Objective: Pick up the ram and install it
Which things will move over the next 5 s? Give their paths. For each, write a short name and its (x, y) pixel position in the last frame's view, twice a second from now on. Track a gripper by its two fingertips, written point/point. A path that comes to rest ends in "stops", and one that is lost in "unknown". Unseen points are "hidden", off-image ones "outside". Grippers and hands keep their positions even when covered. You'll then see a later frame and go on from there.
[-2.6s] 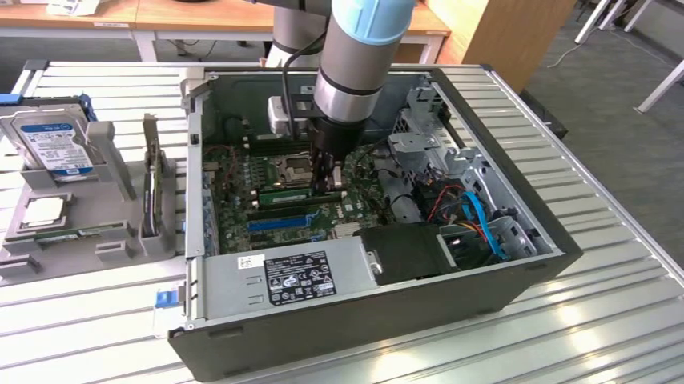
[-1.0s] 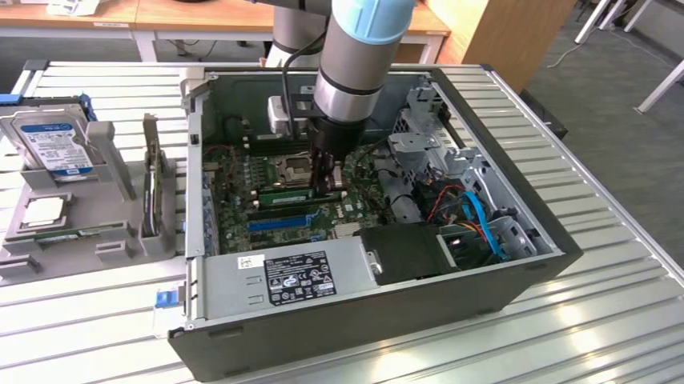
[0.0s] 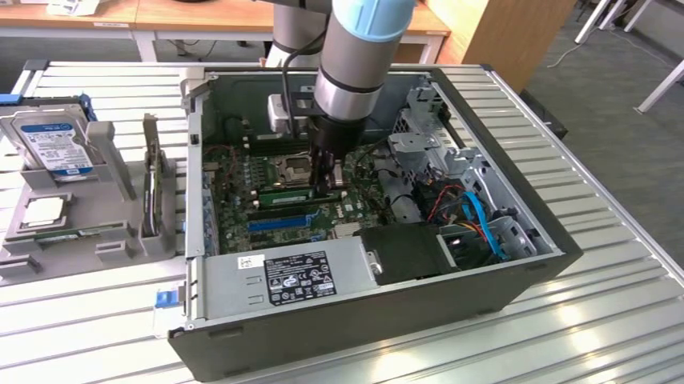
black robot gripper: (320, 197)/(317, 187) (320, 192)/(318, 181) (321, 186)/(319, 175) (322, 180)/(320, 169) (324, 173)/(321, 162) (324, 167)/(322, 156) (325, 161)/(323, 151) (326, 157)/(324, 146) (326, 153)/(324, 143) (327, 150)/(325, 140) (328, 146)/(325, 136)

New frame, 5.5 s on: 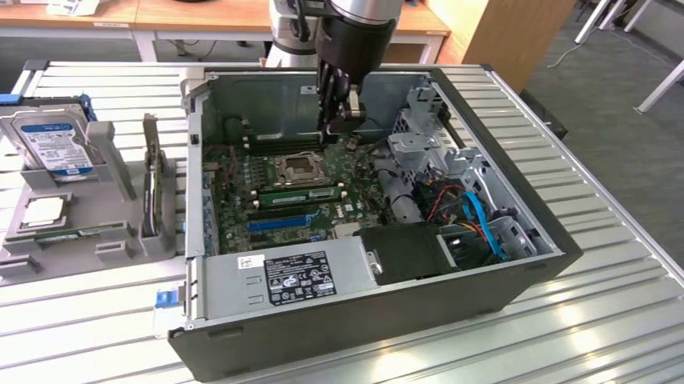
black robot gripper: (328, 143)/(326, 133) (328, 143)/(326, 133) (328, 143)/(326, 133) (328, 141)/(326, 134) (327, 140)/(327, 136) (328, 139)/(328, 136) (333, 138)/(333, 136) (338, 137)/(338, 135) (342, 137)/(342, 135) stops

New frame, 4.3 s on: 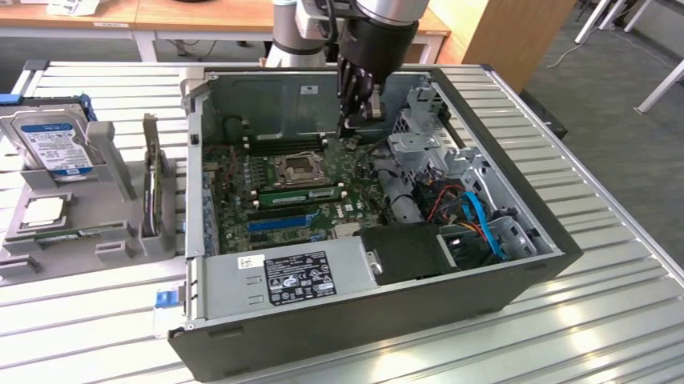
black robot gripper: (345, 137)/(345, 134) (345, 137)/(345, 135) (346, 138)/(346, 136) (346, 139)/(346, 137) (346, 139)/(346, 137) (346, 142)/(346, 140) (346, 147)/(346, 144) (346, 150)/(346, 148) (346, 154)/(346, 152) (345, 159)/(345, 156) (345, 163)/(345, 161)

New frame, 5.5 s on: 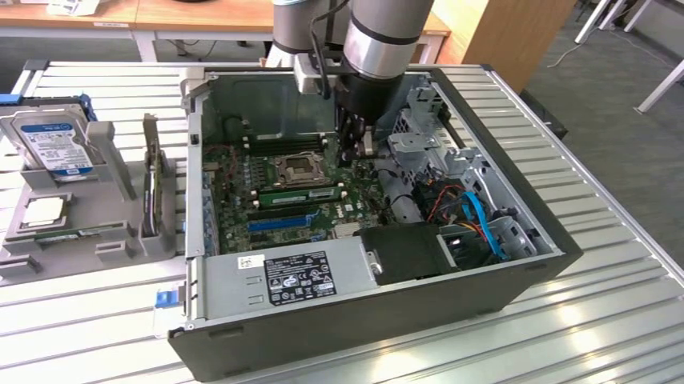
black robot gripper: (344, 167)/(344, 165) (344, 171)/(344, 169) (344, 174)/(344, 172) (343, 178)/(343, 175) (343, 181)/(343, 179) stops

